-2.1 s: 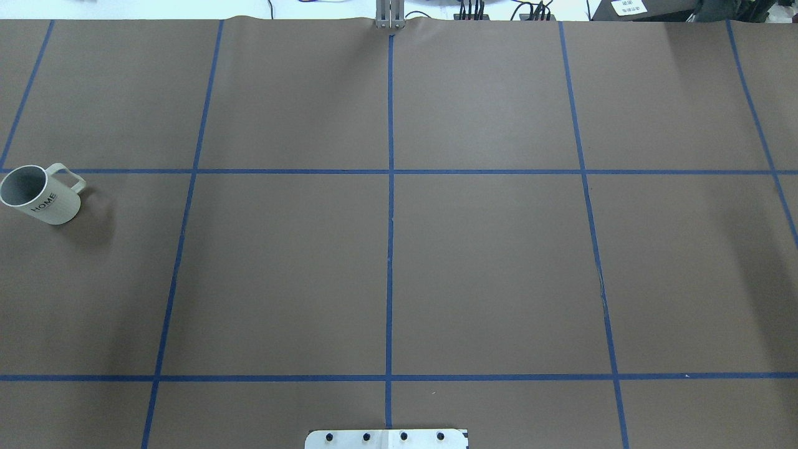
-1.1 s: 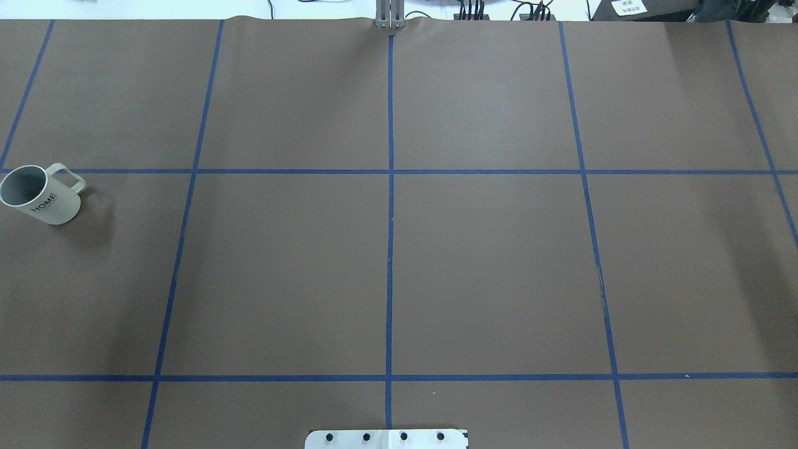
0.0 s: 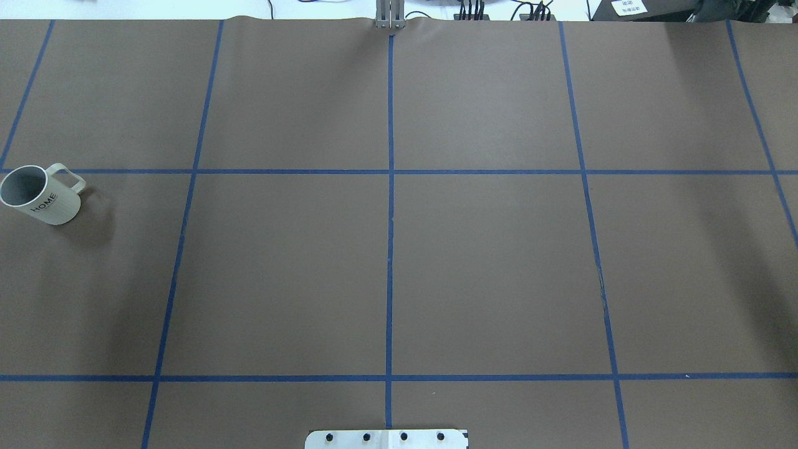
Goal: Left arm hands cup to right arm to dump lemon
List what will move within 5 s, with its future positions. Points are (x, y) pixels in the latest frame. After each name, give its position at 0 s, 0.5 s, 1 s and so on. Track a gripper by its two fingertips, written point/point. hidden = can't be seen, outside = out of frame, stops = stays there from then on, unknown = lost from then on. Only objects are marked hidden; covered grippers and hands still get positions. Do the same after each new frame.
white HOME mug: (44, 195) (44, 195) (44, 195) (44, 195) (44, 195) (66, 168) (102, 126) (138, 84) (214, 47) (305, 64) (349, 82)
robot's left gripper: outside outside outside outside/(19, 189) outside/(28, 195) (18, 192)/(20, 193) (43, 169)/(45, 169) (99, 101)/(101, 100) (179, 54)/(181, 52) (285, 76)/(286, 74) (327, 98)/(328, 96)
robot's right gripper: outside outside (762, 146)/outside (740, 147)/(782, 131) (740, 148)/(781, 131) (739, 147)/(781, 131) (704, 123)/(743, 103) (642, 100)/(679, 77) (535, 94)/(576, 63) (451, 110)/(494, 74) (411, 135)/(456, 98)

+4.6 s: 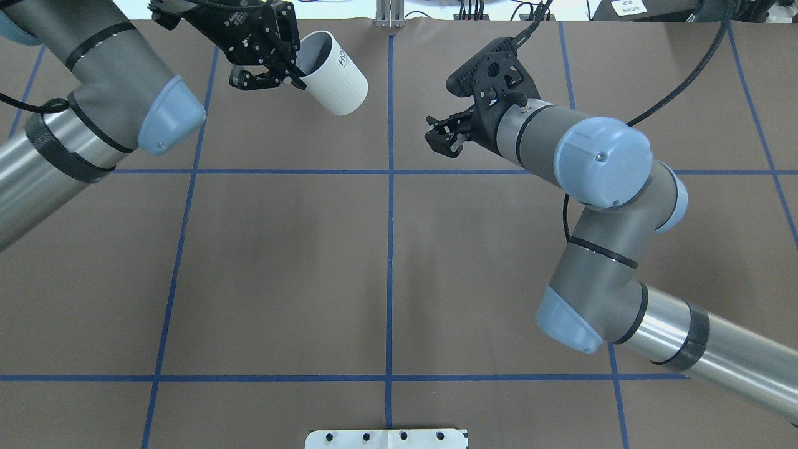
white HOME mug: (332, 72) (357, 86) (382, 100) (401, 113) (409, 118) (413, 121) (415, 124) (415, 125) (415, 125) (414, 124) (420, 119)
robot's left gripper: (303, 85)/(304, 83) (333, 98)/(334, 96) (354, 107)/(355, 105) (373, 124)/(374, 122) (382, 130)/(384, 128) (388, 135)/(389, 133) (388, 140)/(390, 138) (389, 141)/(390, 139) (391, 141)/(392, 139) (388, 144)/(394, 136) (348, 141)/(386, 91)
robot's right gripper: (433, 119)/(477, 83) (407, 140)/(452, 104) (395, 153)/(440, 115) (392, 152)/(437, 114) (393, 153)/(438, 115) (392, 153)/(438, 115) (393, 153)/(438, 115) (394, 152)/(439, 114) (394, 152)/(439, 115) (394, 148)/(435, 114) (401, 147)/(442, 115)

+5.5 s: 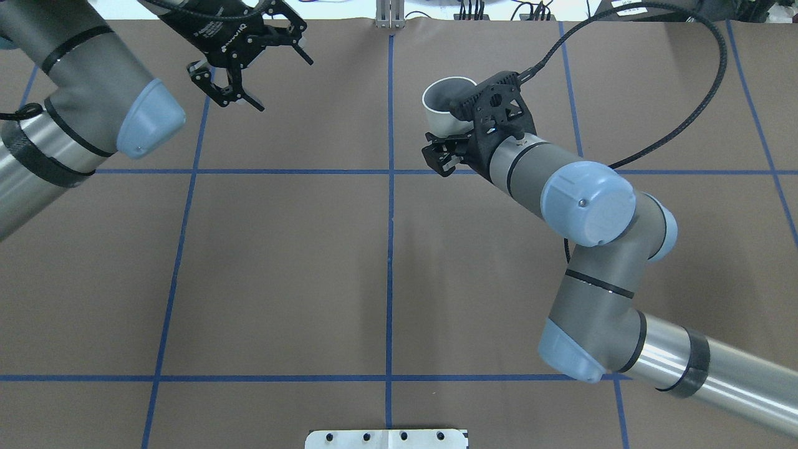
white HOME mug: (451, 109) (528, 86) (622, 89) (730, 132) hidden hidden hidden hidden hidden hidden hidden
robot's left gripper: (263, 106)/(306, 64) (159, 106)/(203, 91) (37, 99)/(79, 113) outside/(26, 121) outside/(16, 127) stops
robot's right gripper: (433, 134)/(475, 110) (504, 108)/(546, 89) (600, 112)/(645, 95) (704, 147)/(749, 129) (793, 174)/outside outside outside outside outside outside outside

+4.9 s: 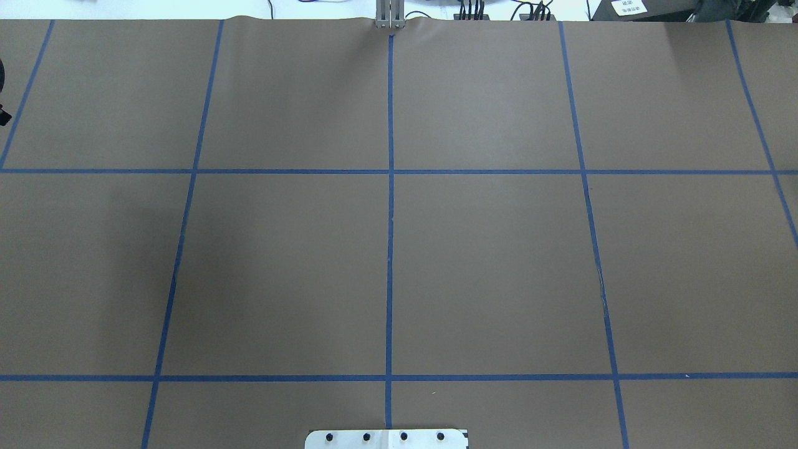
white HOME mug: hidden hidden hidden hidden hidden hidden hidden hidden (748, 107) (661, 84) (585, 85)
robot's left gripper: outside/(14, 125) outside/(14, 125) outside/(14, 125) outside/(13, 126) outside/(12, 128) outside/(10, 132) outside/(8, 133) outside/(9, 134) outside/(12, 132) outside/(33, 110) (53, 77)/(95, 74)
robot's right gripper: outside outside outside outside outside outside outside outside (737, 109)/(758, 114) (620, 86)/(648, 90) (531, 91)/(565, 87)

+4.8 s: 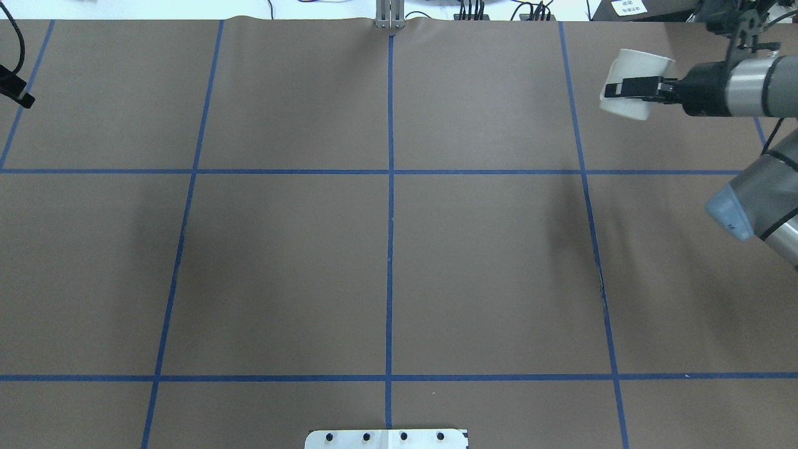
white HOME mug: (636, 84) (518, 86) (460, 94) (411, 108) (389, 118) (378, 123) (377, 123) (377, 124) (377, 124) stops
robot's left gripper: (21, 84)/(64, 89) (116, 73)/(160, 60) (210, 81)/(258, 58) (254, 93)/(301, 66) (289, 116)/(334, 88) (310, 128)/(355, 101) (335, 137)/(366, 119) (348, 139)/(364, 130) (355, 137)/(357, 136) stops
robot's right gripper: (566, 90)/(598, 89) (491, 99)/(528, 90) (452, 113)/(489, 89) (408, 131)/(443, 104) (383, 144)/(419, 120) (373, 147)/(410, 122) (369, 146)/(407, 122) (368, 146)/(406, 122) (368, 149)/(408, 123) (368, 151)/(410, 123) (364, 166)/(407, 138)

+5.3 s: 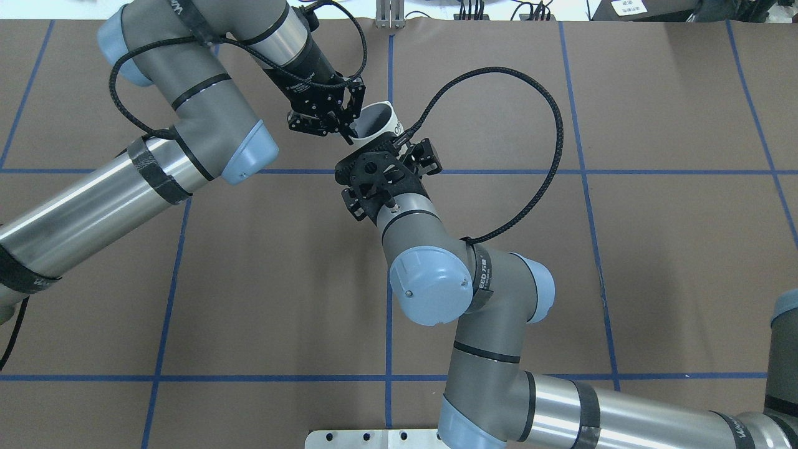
white HOME mug: (380, 133) (379, 133) (364, 124) (322, 111) (226, 120) (140, 145) (69, 175) (52, 190) (58, 199) stops
robot's left gripper: (355, 139)/(356, 138) (352, 138)/(354, 137) (341, 127)/(342, 126) (296, 110)/(297, 109) (210, 116)/(212, 116) (87, 143)/(88, 144) (27, 172)/(29, 173) (28, 181)/(30, 181) (38, 190)/(41, 191) (10, 180)/(43, 190) outside
robot's right gripper: (362, 171)/(407, 142) (357, 163)/(406, 132) (397, 123)/(447, 97) (474, 96)/(524, 76) (575, 94)/(627, 84) (694, 104)/(744, 88) (774, 117)/outside (789, 125)/outside (790, 125)/outside (791, 126)/outside (797, 134)/outside

